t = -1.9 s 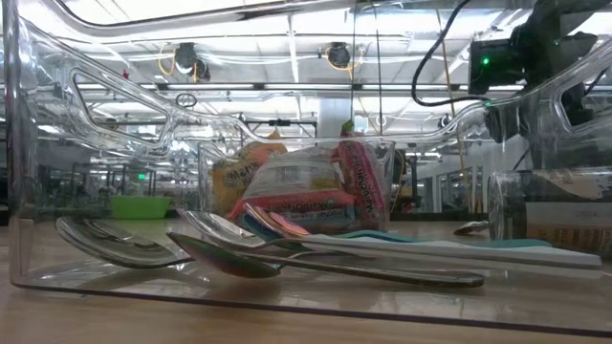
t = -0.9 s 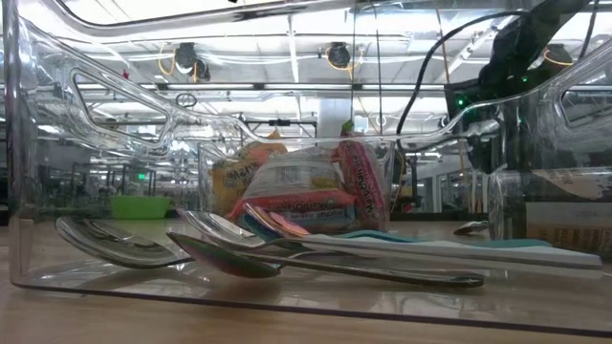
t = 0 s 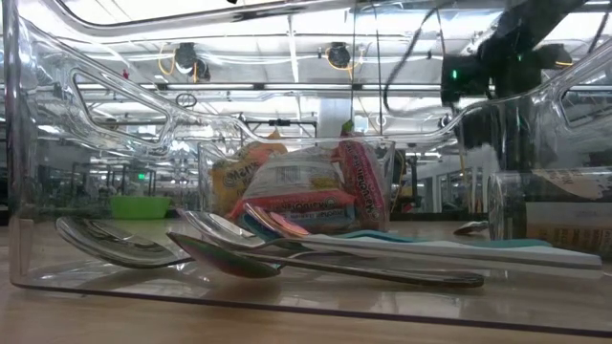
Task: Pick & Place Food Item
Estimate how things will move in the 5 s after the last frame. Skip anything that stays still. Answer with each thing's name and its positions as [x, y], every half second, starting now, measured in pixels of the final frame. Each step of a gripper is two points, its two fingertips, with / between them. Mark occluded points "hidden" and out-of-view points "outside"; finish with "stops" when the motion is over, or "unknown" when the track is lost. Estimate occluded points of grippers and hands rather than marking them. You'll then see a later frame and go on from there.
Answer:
purple-labelled spice jar: [486, 164] [415, 49] [386, 22] hidden hidden hidden hidden hidden hidden [337, 5] [335, 9]
robot's left gripper: outside outside outside [355, 13]/outside [354, 18]/outside [358, 11]/outside [356, 16]/outside [355, 17]/outside [355, 10]/outside [350, 3]/outside [346, 14]/outside
robot's right gripper: [518, 188]/[529, 196] [400, 35]/[404, 59] outside/[368, 16] outside/[358, 2] outside/[358, 1] outside outside outside outside outside outside

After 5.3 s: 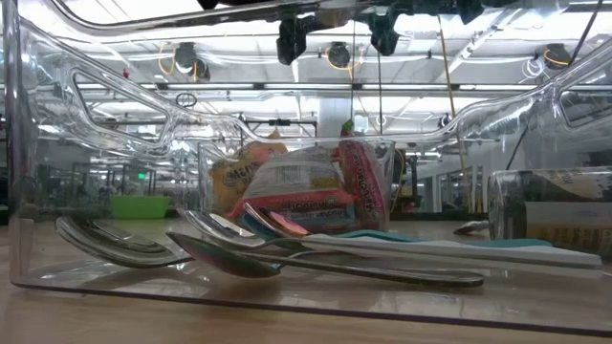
purple-labelled spice jar: [334, 13] [332, 15] [332, 16] [342, 30] [316, 75] hidden hidden hidden hidden hidden hidden
robot's left gripper: [345, 17]/outside [342, 25]/outside [341, 29]/outside [324, 36]/outside [282, 11]/outside outside outside outside outside outside outside
robot's right gripper: outside/[343, 7] outside outside outside/[349, 14] [324, 38]/[325, 54] [300, 110]/[307, 117] [302, 145]/[310, 149] [297, 158]/[305, 161] [298, 161]/[307, 164] [301, 162]/[313, 164] [298, 152]/[312, 155]

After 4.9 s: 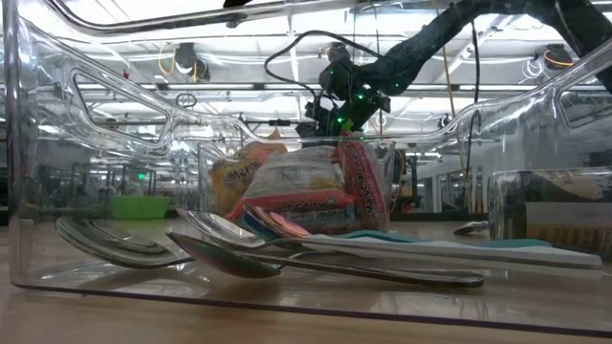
white-handled fork: [507, 229] [507, 229] [507, 229] [507, 229] [507, 229] [507, 229] [507, 229] [507, 229] [512, 209] [493, 151] [426, 83]
robot's left gripper: outside outside outside outside outside [232, 9]/outside [234, 24]/outside [234, 25]/outside [234, 27]/outside [235, 25]/outside [264, 30]/outside
robot's right gripper: [299, 160]/[314, 163] [299, 115]/[315, 124] [294, 63]/[307, 82] [306, 12]/[311, 40] [371, 19]/[376, 45] [448, 101]/[457, 124] [500, 190]/[520, 199] [482, 228]/[506, 232] [513, 236]/[515, 235] [467, 147]/[467, 148] [397, 39]/[397, 39]

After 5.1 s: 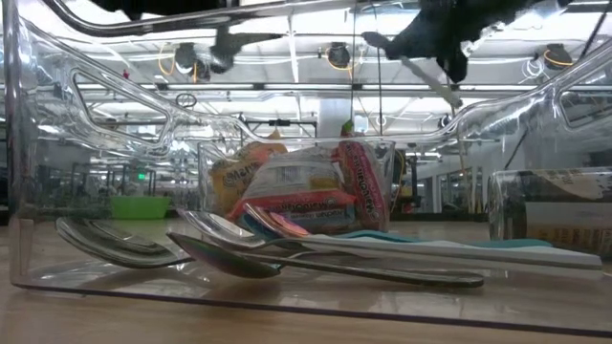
white-handled fork: [413, 69] [377, 62] [383, 65] [381, 67] [381, 66] [406, 46] [421, 32] [421, 35] hidden hidden hidden
robot's left gripper: [276, 36]/outside [336, 47]/outside [338, 49]/[351, 9] [345, 25]/[346, 22] [344, 20]/[345, 20] outside outside outside outside outside outside
robot's right gripper: [389, 47]/[389, 47] [353, 44]/[353, 44] [357, 44]/[357, 44] [356, 40]/[357, 41] [375, 32]/[376, 45] [377, 36]/[376, 60] [390, 19]/[386, 47] [386, 0]/[383, 16] outside outside outside

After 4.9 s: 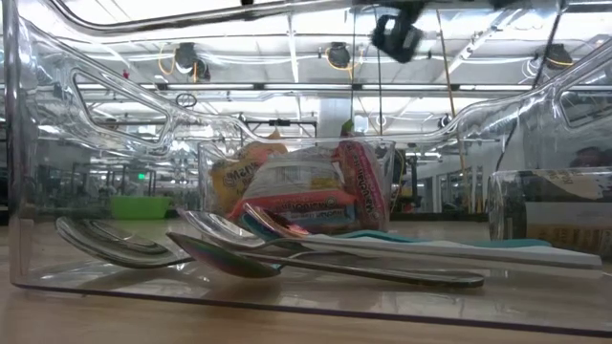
white-handled fork: hidden [373, 19] [371, 94] [370, 169] [366, 228] [356, 226] stops
robot's right gripper: outside outside [340, 148]/[341, 151] [345, 181]/[346, 186] [309, 79]/[315, 110] outside outside outside outside outside outside

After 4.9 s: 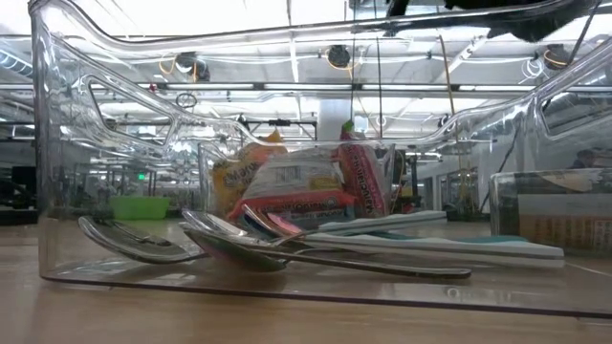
robot's right gripper: outside outside outside outside outside [543, 22]/[526, 49] outside outside outside outside outside

